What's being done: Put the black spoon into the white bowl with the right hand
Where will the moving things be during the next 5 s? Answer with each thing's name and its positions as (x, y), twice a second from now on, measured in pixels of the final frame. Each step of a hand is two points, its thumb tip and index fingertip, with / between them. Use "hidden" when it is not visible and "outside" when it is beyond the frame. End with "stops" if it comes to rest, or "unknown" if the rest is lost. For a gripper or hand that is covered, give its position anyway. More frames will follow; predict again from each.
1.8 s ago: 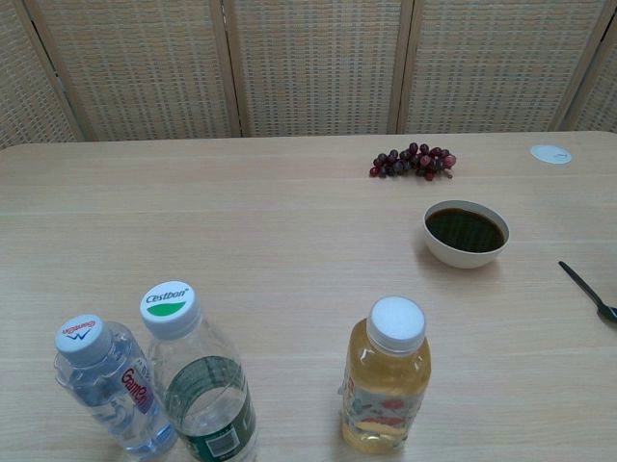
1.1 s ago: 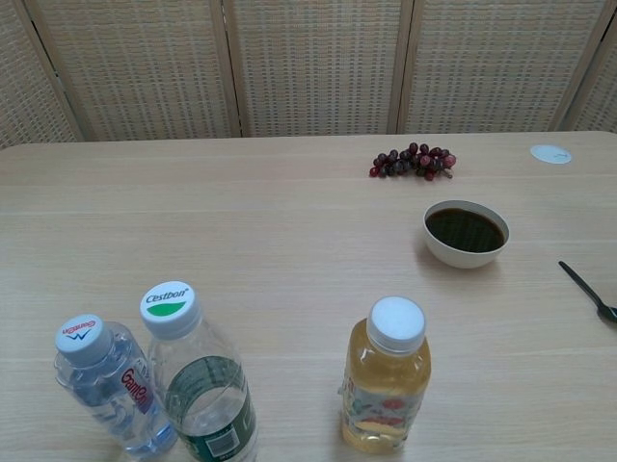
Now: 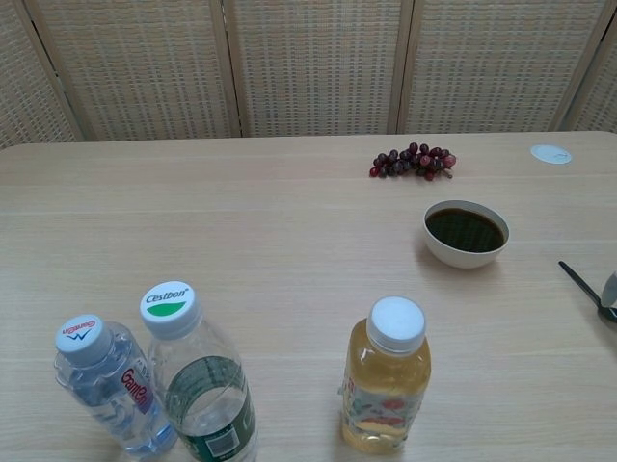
black spoon: (592, 293) (593, 290) (594, 287) (597, 285) (597, 288) (603, 301) (611, 315) stops
right robot hand: (615, 332)/(605, 304) outside outside outside outside outside outside (615, 274)/(598, 241) (610, 288)/(586, 255) (594, 304)/(578, 278) (582, 312)/(573, 294)

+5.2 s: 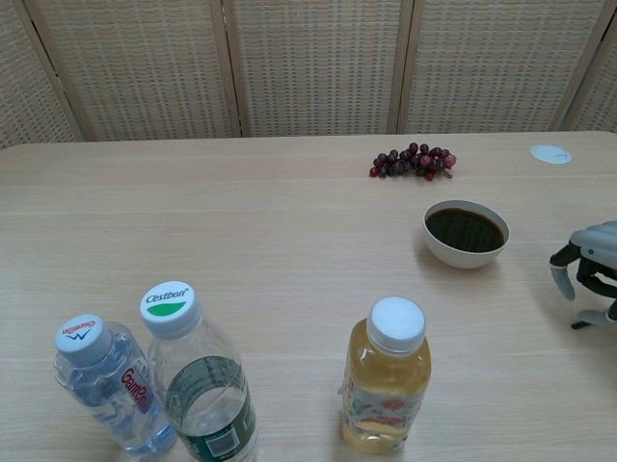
black spoon: (611, 315) (611, 315) (611, 315) (611, 315) (611, 315) (609, 313) (608, 311) (608, 310) (606, 308) (589, 261) (518, 201)
right robot hand: (579, 315)/(571, 298) (581, 321)/(566, 301) (584, 327)/(569, 307) (587, 330)/(573, 313) (588, 328)/(577, 314) (585, 324)/(579, 317) (583, 322)/(578, 316) (584, 322)/(578, 316) (580, 315)/(576, 309) (561, 261)/(554, 254) (498, 188)/(493, 181)

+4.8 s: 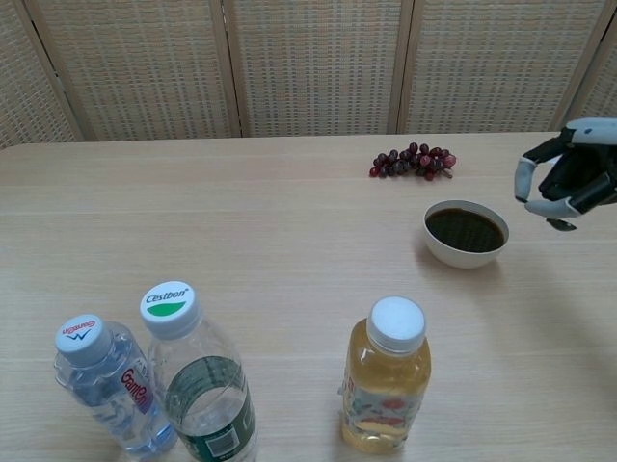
black spoon: (547, 214) (474, 183) (439, 196) (440, 218) (446, 217) (445, 226) (462, 228) (450, 223) (451, 224) (462, 222) (469, 227)
right robot hand: (527, 206)/(522, 199) (454, 161)/(449, 154) (421, 180)/(417, 174) (416, 203)/(414, 196) (422, 202)/(419, 196) (421, 215)/(417, 209) (438, 213)/(435, 208) (426, 209)/(423, 204) (427, 211)/(424, 205) (437, 208)/(434, 202) (444, 213)/(441, 207)

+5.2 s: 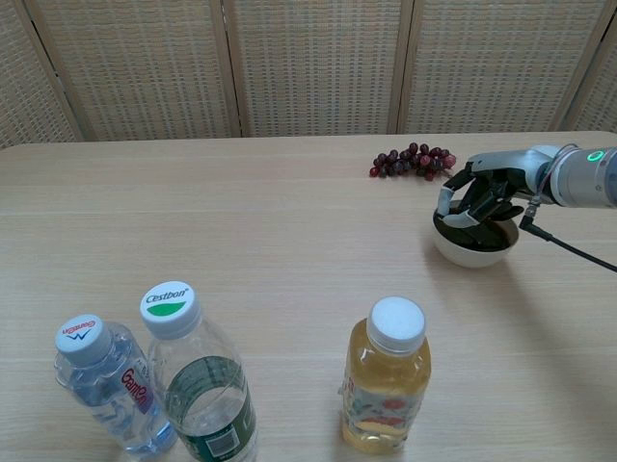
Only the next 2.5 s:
black spoon: (470, 232) (457, 220) (477, 220) (476, 242) stops
right robot hand: (444, 219)/(442, 214) (432, 207)/(428, 201) (454, 203)/(450, 197) (460, 225)/(443, 196) (490, 177)/(474, 138) outside

